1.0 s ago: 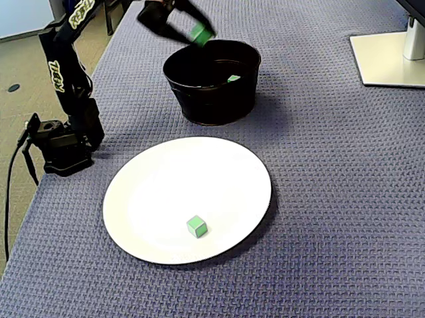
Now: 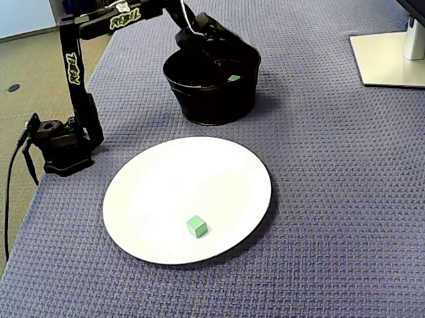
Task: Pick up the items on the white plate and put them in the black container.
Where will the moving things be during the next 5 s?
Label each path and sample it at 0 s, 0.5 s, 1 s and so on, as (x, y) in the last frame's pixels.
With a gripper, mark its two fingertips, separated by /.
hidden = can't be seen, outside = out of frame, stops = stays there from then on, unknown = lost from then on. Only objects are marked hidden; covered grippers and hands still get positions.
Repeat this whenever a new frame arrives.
small green cube: (197, 227) (197, 227) (197, 227) (197, 227) (197, 227) (197, 227) (194, 228) (184, 224) (183, 172) (191, 140) (198, 108)
gripper: (222, 71)/(237, 63) (202, 24)/outside (172, 147)/(226, 118) (180, 231)/(229, 200) (182, 232)/(226, 204) (179, 246)/(219, 224) (181, 249)/(201, 238) (182, 248)/(184, 247) (184, 163)/(186, 162) (200, 16)/(200, 13) (192, 78)/(193, 76)

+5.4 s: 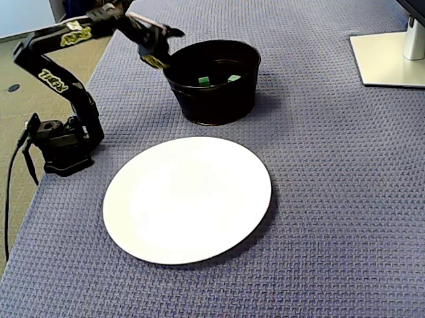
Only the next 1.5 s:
gripper: (191, 73)/(196, 48) (182, 72)/(184, 62) (146, 139)/(146, 139) (135, 142)/(136, 141)

